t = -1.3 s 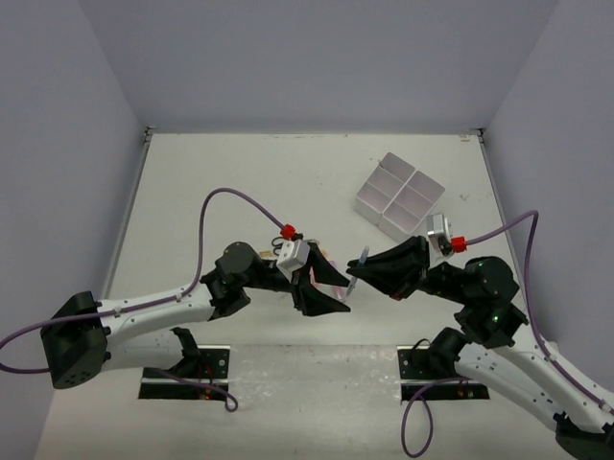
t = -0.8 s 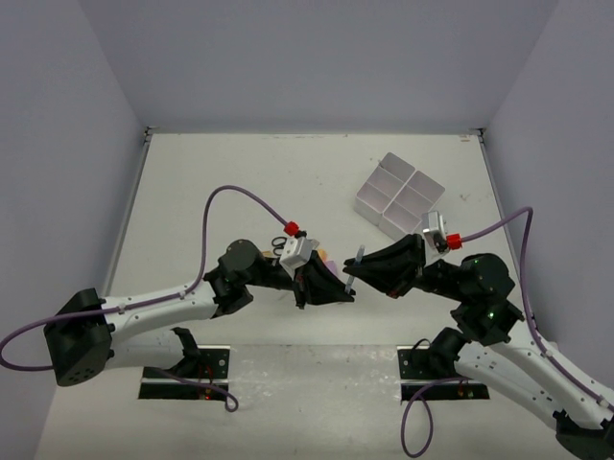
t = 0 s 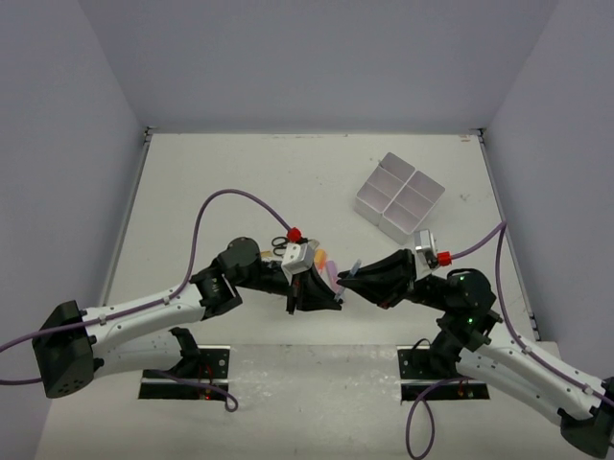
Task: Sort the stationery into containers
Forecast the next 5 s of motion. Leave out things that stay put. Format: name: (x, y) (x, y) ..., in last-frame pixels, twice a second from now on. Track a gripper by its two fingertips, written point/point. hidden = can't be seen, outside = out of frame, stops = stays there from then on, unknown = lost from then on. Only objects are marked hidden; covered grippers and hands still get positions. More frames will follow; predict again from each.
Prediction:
blue pen: (347, 281) (349, 282) (351, 283) (353, 284) (356, 279) (351, 268) (350, 255) hidden hidden hidden hidden
robot's left gripper: (342, 301)/(342, 303) (341, 295)/(340, 297) (336, 244)/(333, 288) (319, 233)/(327, 273) (339, 262)/(332, 301) (350, 276)/(345, 297) (335, 236)/(353, 261) (241, 230)/(276, 241) (247, 250)/(278, 268) (248, 253)/(279, 270) (250, 254)/(280, 272)
robot's right gripper: (336, 279)/(337, 277) (329, 274)/(330, 272) (325, 286)/(326, 284) (345, 280)/(345, 278) (346, 275)/(346, 272) (341, 272)/(341, 269) (347, 240)/(348, 238) (397, 180)/(399, 180) (407, 128)/(409, 128) (400, 139)/(401, 139) (398, 140)/(401, 140)

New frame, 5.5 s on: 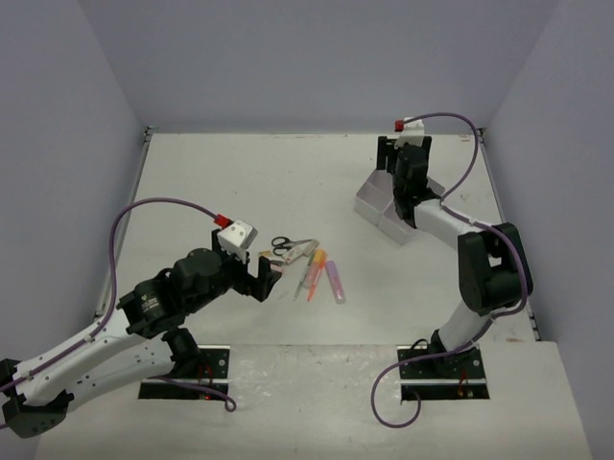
thin orange pen: (317, 281) (317, 281) (317, 281) (317, 281) (317, 281) (317, 281) (317, 281) (317, 281) (317, 281) (317, 281) (327, 275)
clear pen cap: (282, 295) (282, 295) (282, 295) (282, 295) (282, 295) (282, 295) (282, 295) (282, 296) (280, 303) (282, 311) hidden
robot's left gripper: (250, 253)/(280, 272) (211, 239)/(248, 243) (209, 238)/(245, 242) (222, 243)/(257, 251) (229, 245)/(263, 256) (232, 246)/(265, 258) stops
robot's right gripper: (386, 148)/(414, 148) (365, 160)/(403, 166) (352, 219)/(382, 225) (325, 258)/(342, 263) (314, 269)/(326, 272) (317, 271)/(328, 274) (318, 269)/(327, 272) (318, 273)/(326, 275) (318, 273)/(323, 274) stops

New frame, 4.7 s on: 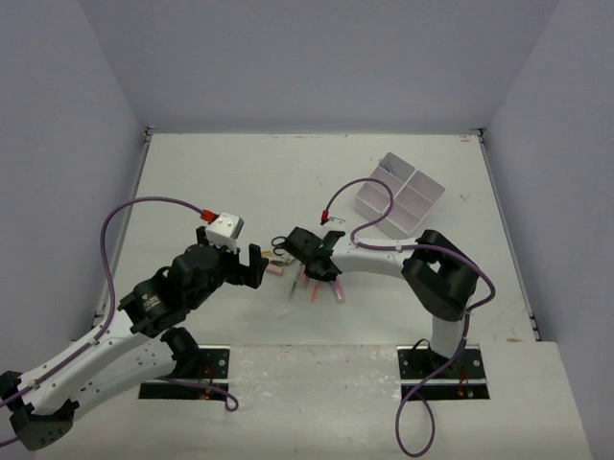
thin orange pen: (317, 282) (337, 269) (357, 256) (376, 244) stops
robot's left gripper: (234, 247)/(267, 260) (234, 247)/(267, 260) (257, 258)/(286, 275) (294, 306)/(314, 323) (301, 320)/(314, 330) (303, 329)/(314, 340) (300, 333)/(308, 340) (302, 331)/(308, 336) (299, 329)/(309, 338) (299, 329)/(309, 338) (296, 324)/(310, 341)
robot's right gripper: (319, 273)/(321, 274) (317, 269)/(320, 269) (350, 238)/(353, 239) (378, 236)/(381, 237) (384, 238)/(387, 239) stops

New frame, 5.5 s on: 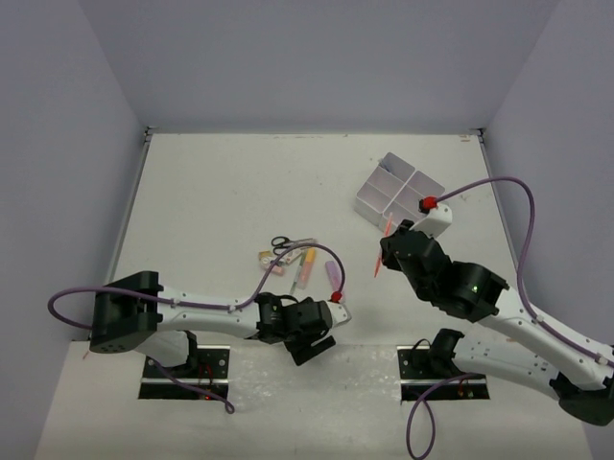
thin orange pen: (383, 245) (387, 245) (387, 246) (387, 246) (387, 246) (387, 246) (385, 245) (377, 237) (368, 230) (345, 215) (328, 207)
robot's left gripper: (296, 330)/(309, 355) (301, 327)/(308, 355) (296, 315)/(300, 343) (295, 313)/(299, 341) (297, 317)/(301, 339) (299, 325)/(301, 336) (304, 329)/(305, 330) (296, 295)/(296, 296) (283, 231)/(284, 231) (271, 237)/(271, 236) (273, 224)/(274, 223)
robot's right gripper: (384, 239)/(386, 240) (387, 239)/(390, 240) (387, 240)/(389, 241) (387, 241)/(390, 241) (387, 240)/(390, 241) (387, 240)/(389, 240) (388, 239)/(390, 240) (394, 235)/(397, 236) (375, 225)/(377, 226) (343, 207)/(345, 208) (327, 199)/(328, 199)

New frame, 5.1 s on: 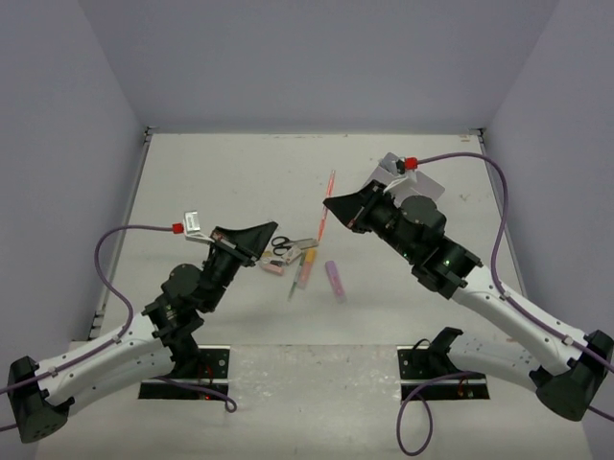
thin orange pen: (326, 206) (319, 253) (318, 254) (316, 256) (313, 244) (310, 240) (311, 237) (308, 237) (301, 236) stops
clear pen cap: (276, 224) (299, 253) (304, 264) (308, 275) (303, 284) (309, 285) (309, 281) (302, 278) (294, 275) (294, 276) (298, 281)
robot's left gripper: (274, 223)/(275, 223) (300, 253)/(300, 254) (321, 271)/(321, 272) (313, 276)/(313, 277) (304, 284)/(304, 285) (310, 286)/(310, 287) (311, 279)/(311, 281) (305, 277)/(305, 278) (297, 273)/(297, 274) (293, 276)/(293, 277) (302, 281)/(302, 282)
robot's right gripper: (327, 200)/(328, 200) (319, 246)/(320, 248) (309, 262)/(310, 264) (315, 251)/(315, 254) (313, 236)/(313, 239) (311, 231)/(311, 234) (310, 229)/(310, 232) (309, 231)/(309, 233) (301, 230)/(301, 232) stops

